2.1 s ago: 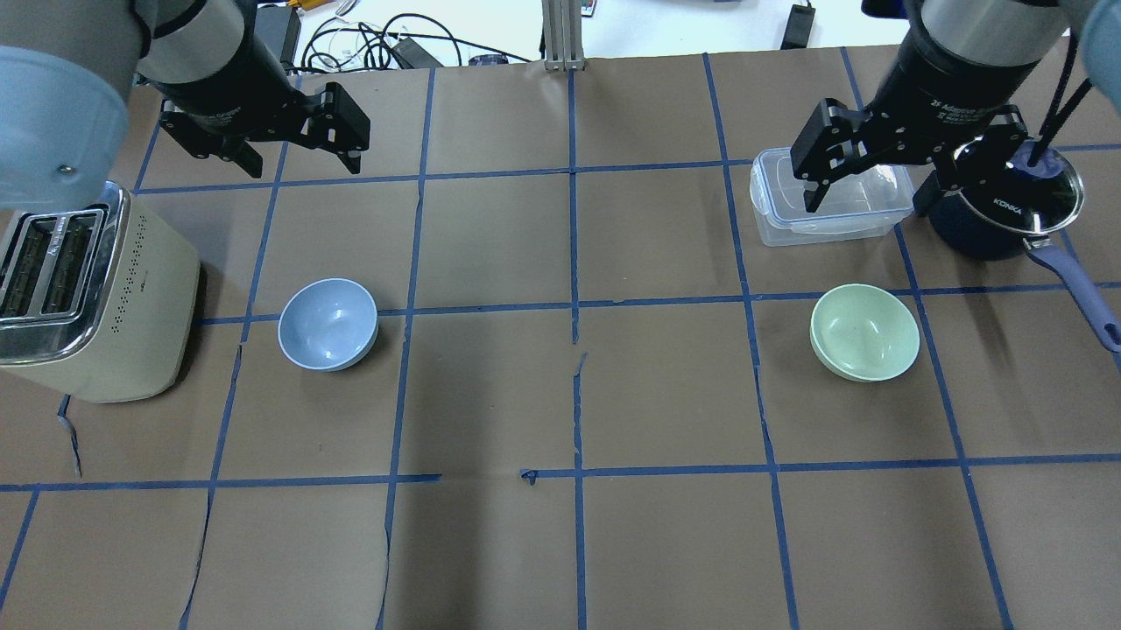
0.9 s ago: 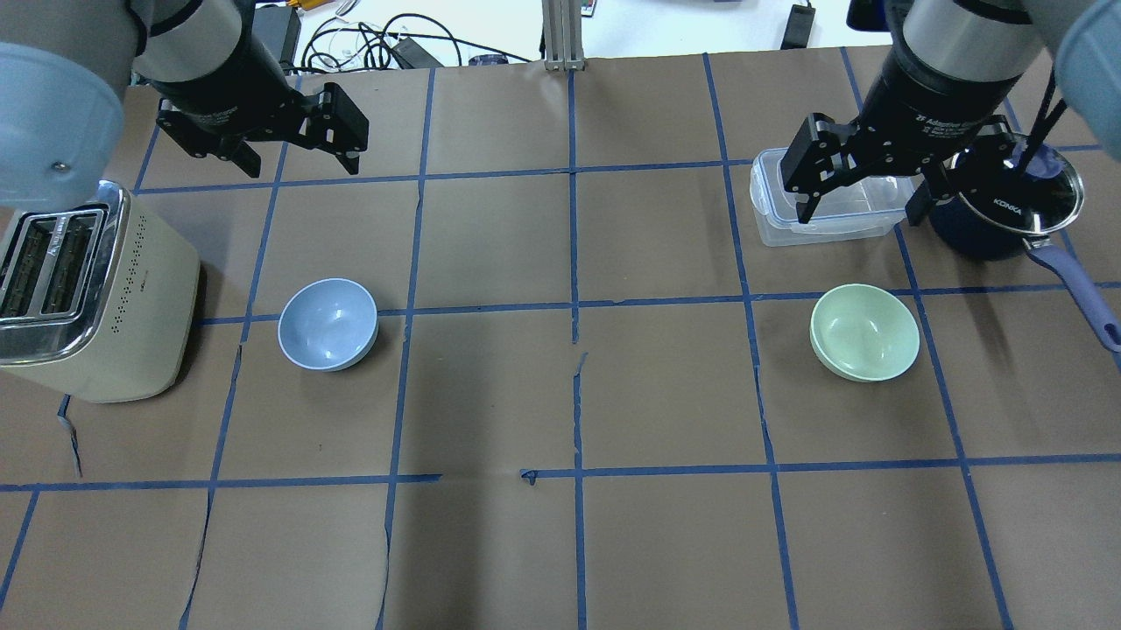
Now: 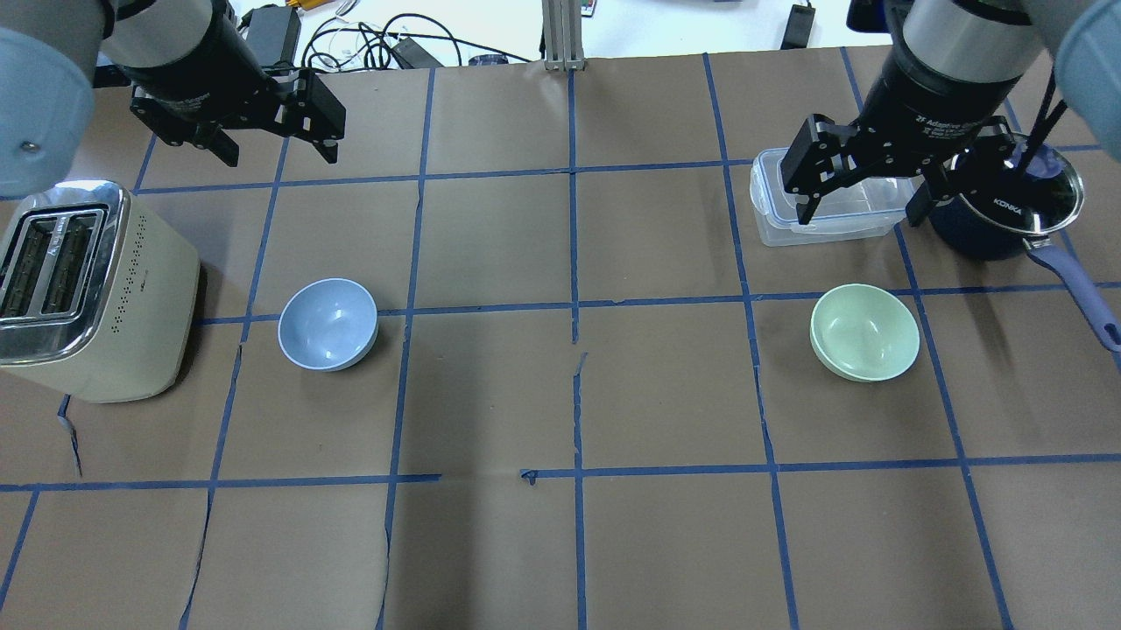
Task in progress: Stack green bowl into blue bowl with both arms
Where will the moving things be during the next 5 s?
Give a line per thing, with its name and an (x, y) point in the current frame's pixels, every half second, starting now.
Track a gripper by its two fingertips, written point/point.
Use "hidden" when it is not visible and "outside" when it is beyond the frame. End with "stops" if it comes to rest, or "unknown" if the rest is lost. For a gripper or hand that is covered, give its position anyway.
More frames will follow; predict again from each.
blue bowl: (328, 326) (328, 326) (328, 326) (328, 326) (328, 326) (335, 329) (413, 307) (512, 305) (584, 317) (580, 327) (580, 327)
robot's left gripper: (233, 160)/(326, 158) (237, 165)/(330, 163) (199, 213)/(283, 218) (207, 297)/(275, 296) (255, 345)/(313, 342) (299, 352)/(314, 350) (358, 326)/(361, 325) (504, 321)/(507, 320) (547, 341)/(550, 340) (534, 355)/(553, 348) (479, 289)/(535, 275)
robot's right gripper: (805, 216)/(905, 219) (804, 216)/(905, 219) (803, 215)/(903, 218) (851, 191)/(946, 193) (890, 230)/(977, 231) (890, 282)/(967, 280) (893, 317)/(964, 319) (882, 331)/(948, 334) (877, 337)/(935, 342) (880, 343)/(916, 347) (898, 343)/(902, 343)

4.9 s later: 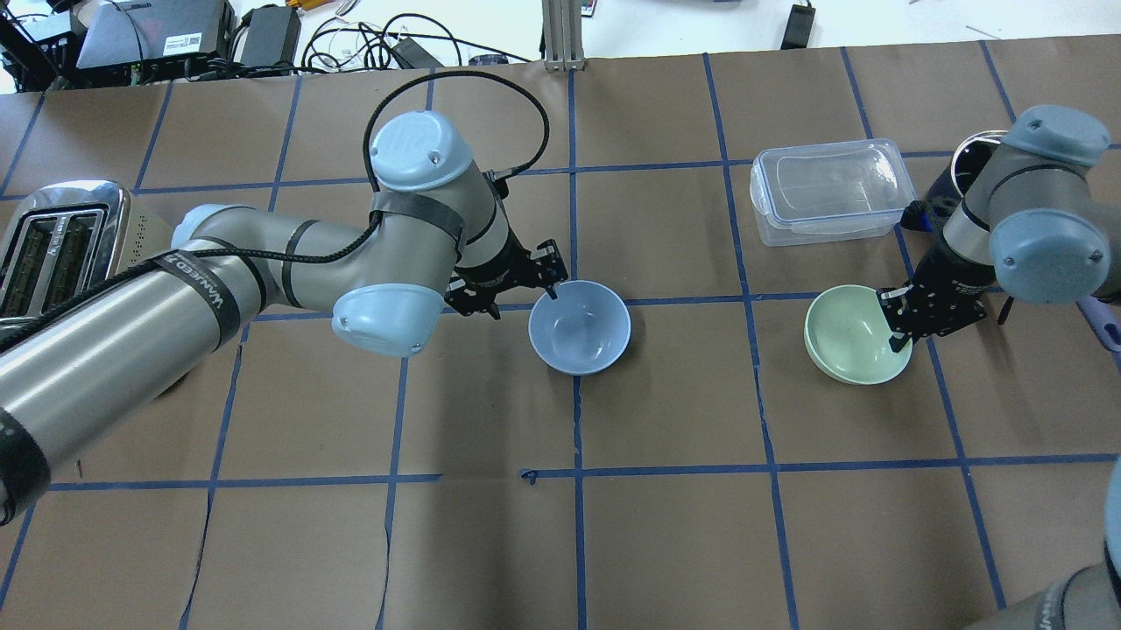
green bowl: (858, 334) (854, 308) (783, 283) (695, 284) (642, 295) (589, 305) (582, 304) (580, 320) stops
robot's left gripper: (510, 316)/(548, 302) (371, 229)/(448, 228) (273, 195)/(361, 197) (273, 197)/(361, 197) (268, 201)/(356, 200) (270, 202)/(358, 200) (271, 202)/(359, 201) (271, 202)/(359, 200) (272, 200)/(359, 199) stops
robot's right gripper: (896, 345)/(900, 345) (901, 321)/(905, 322) (837, 294)/(841, 295) (715, 309)/(719, 310) (645, 322)/(649, 323) (628, 321)/(632, 322) (626, 320)/(630, 320) (616, 313)/(648, 320) (639, 262)/(698, 272) (703, 192)/(781, 203) (741, 173)/(828, 187)

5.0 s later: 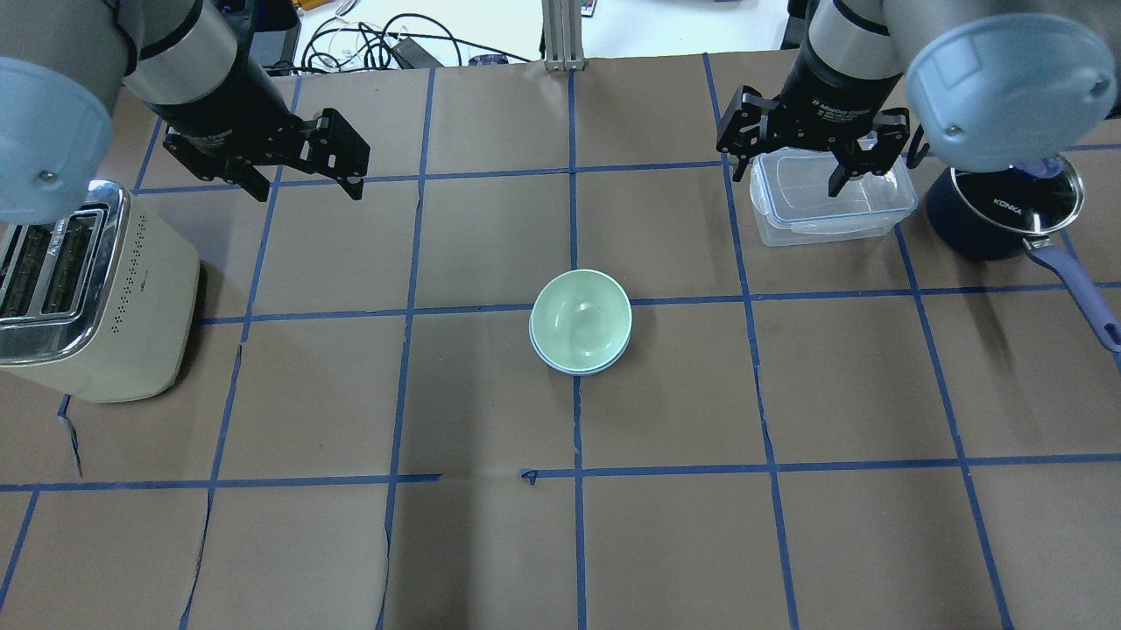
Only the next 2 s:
robot's right gripper: (741, 173)/(828, 187) (753, 169)/(844, 184) (773, 198)/(871, 210) (780, 201)/(880, 209) (785, 200)/(885, 208)

